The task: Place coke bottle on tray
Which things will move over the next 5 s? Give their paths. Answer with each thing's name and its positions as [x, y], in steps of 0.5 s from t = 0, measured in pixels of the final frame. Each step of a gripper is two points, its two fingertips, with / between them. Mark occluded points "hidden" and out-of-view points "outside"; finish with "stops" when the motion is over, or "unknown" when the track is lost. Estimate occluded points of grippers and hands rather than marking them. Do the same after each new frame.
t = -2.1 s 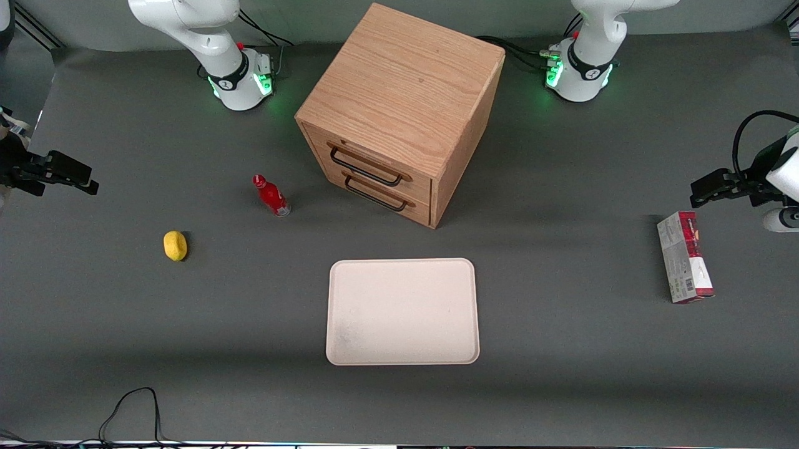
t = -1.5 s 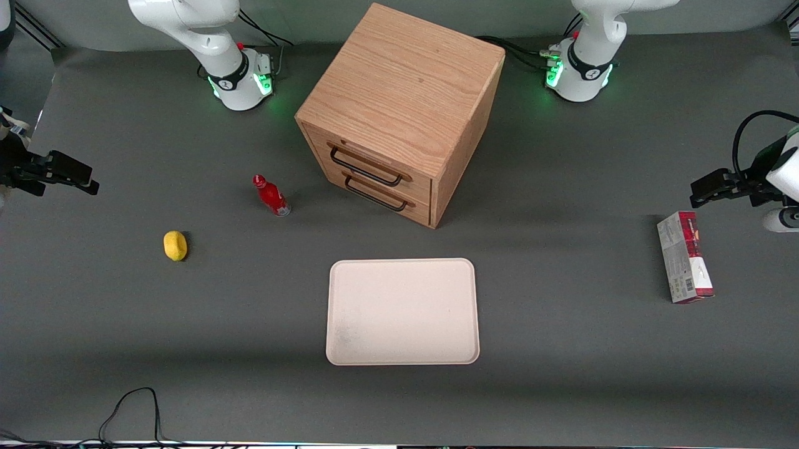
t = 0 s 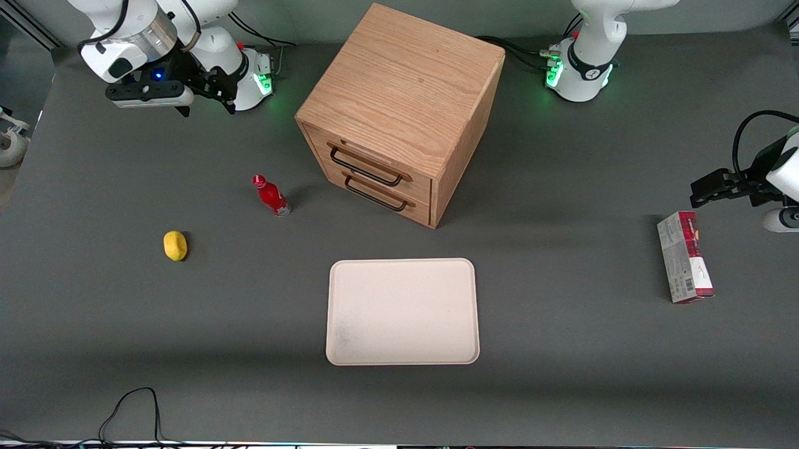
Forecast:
red coke bottle: [271, 196] [271, 196] [271, 196] [271, 196] [271, 196] [271, 196] [271, 196] [270, 195] [241, 183] [209, 159] [221, 196]
gripper: [189, 113]/[232, 110] [204, 130]/[244, 127] [228, 161]/[265, 159] [239, 176]/[274, 173] [240, 183]/[274, 181] [242, 187]/[276, 185] [248, 188]/[273, 187] [255, 187]/[266, 187] [231, 177]/[244, 176] [177, 133]/[194, 133] [186, 174]/[203, 173]

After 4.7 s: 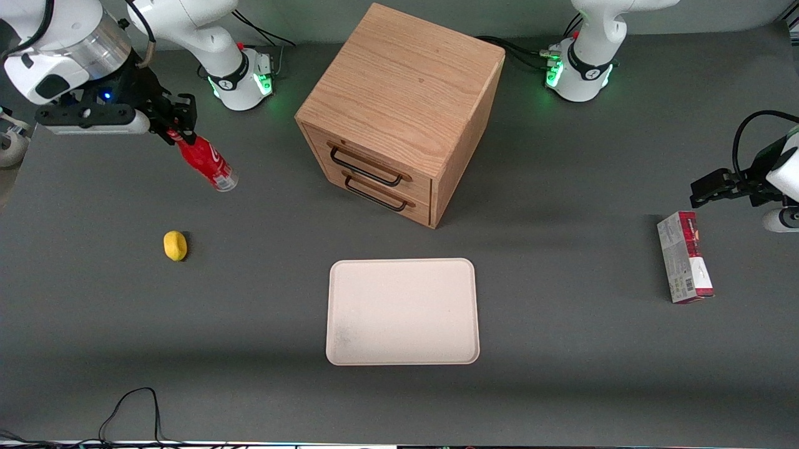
red coke bottle: [205, 161] [236, 220] [289, 249] [322, 281] [339, 310] [339, 322] stops
gripper: [176, 141]/[192, 140] [216, 214]/[234, 212] [272, 245]/[289, 240] [308, 274]/[324, 269] [328, 307]/[342, 302] [323, 320]/[337, 316] [323, 321]/[337, 317] [309, 324]/[348, 312] [271, 284]/[317, 271] [208, 238]/[261, 228] [91, 216]/[141, 215]

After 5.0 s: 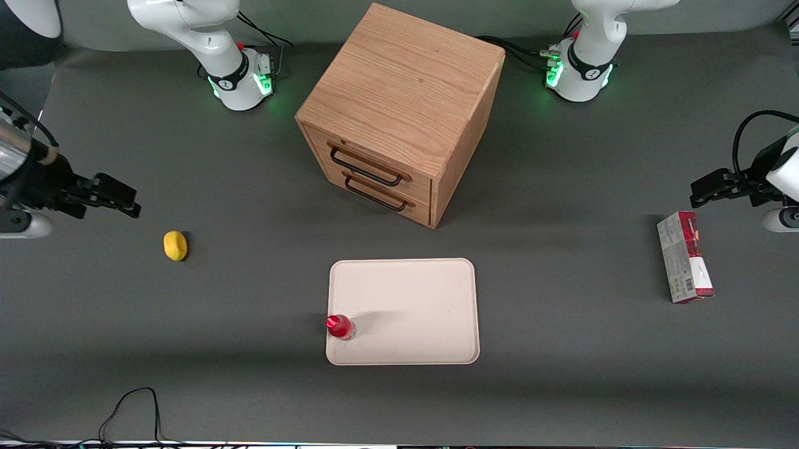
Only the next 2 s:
gripper: [89, 215]/[139, 214] [63, 195]/[112, 195] [53, 195]/[101, 196] stops

